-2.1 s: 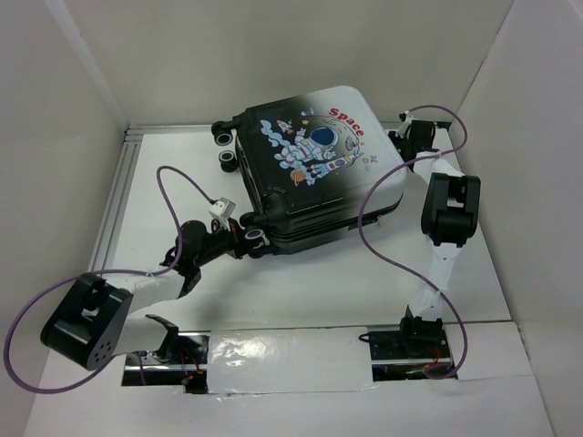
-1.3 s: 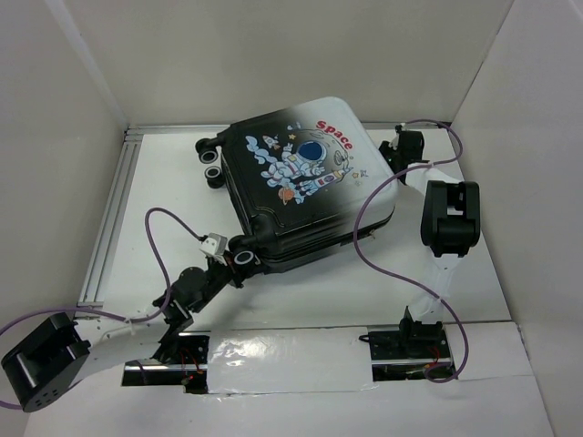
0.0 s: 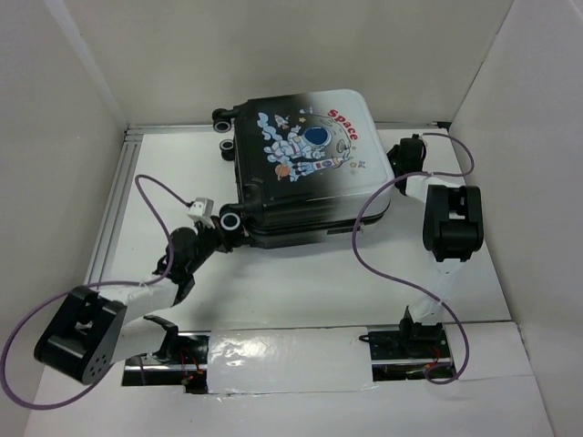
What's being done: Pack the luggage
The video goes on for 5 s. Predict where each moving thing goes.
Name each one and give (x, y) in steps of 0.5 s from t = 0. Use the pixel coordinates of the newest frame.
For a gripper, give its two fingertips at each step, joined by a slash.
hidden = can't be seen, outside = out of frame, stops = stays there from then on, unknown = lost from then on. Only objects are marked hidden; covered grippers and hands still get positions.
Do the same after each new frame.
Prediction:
black and white space-print suitcase: (308, 168) (300, 178) (290, 182) (289, 176) (283, 154) (265, 152) (267, 146) (274, 142) (284, 140) (297, 139) (298, 139)
robot's left gripper: (243, 226)/(243, 226) (248, 247)/(248, 247) (251, 262)/(251, 262) (247, 253)/(247, 253) (253, 213)/(253, 213) (219, 204)/(219, 204) (159, 180)/(172, 179) (176, 168)/(185, 173) (201, 164)/(208, 171) (224, 172)/(228, 180) (229, 168)/(232, 178)
robot's right gripper: (371, 168)/(374, 171) (364, 168)/(366, 171) (351, 165)/(354, 168) (351, 165)/(354, 168) (353, 179)/(356, 182) (332, 179)/(335, 181) (337, 167)/(340, 169) (347, 156)/(349, 157) (356, 156)/(359, 156) (368, 154)/(371, 155) (368, 154)/(371, 154)

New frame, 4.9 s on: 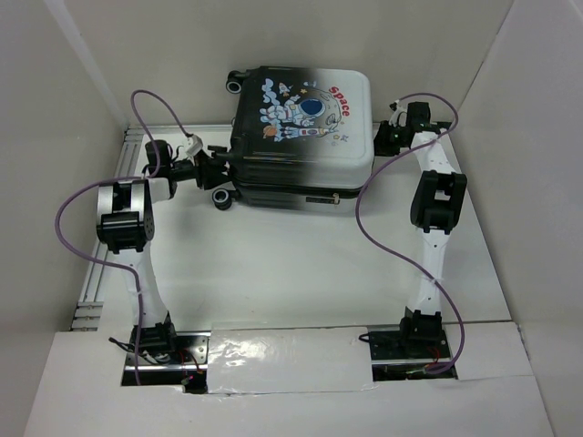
black and white space-print suitcase: (298, 139) (299, 139) (303, 140) (308, 142) (309, 146) (297, 154) (291, 159) stops
robot's left gripper: (228, 169)/(231, 178) (234, 171)/(234, 173) (234, 180)/(234, 180) (241, 191)/(241, 191) (269, 212)/(269, 212) (310, 224)/(310, 224) (325, 228)/(325, 228) (323, 229)/(332, 233) (293, 209)/(317, 218) (209, 167)/(238, 170) (177, 190)/(207, 195)
robot's right gripper: (368, 154)/(371, 155) (369, 153)/(372, 154) (370, 153)/(373, 154) (375, 153)/(377, 155) (374, 156)/(377, 158) (364, 165)/(367, 168) (360, 168)/(362, 170) (360, 169)/(363, 171) (361, 175)/(377, 184) (386, 130)/(413, 143) (384, 178)/(412, 184)

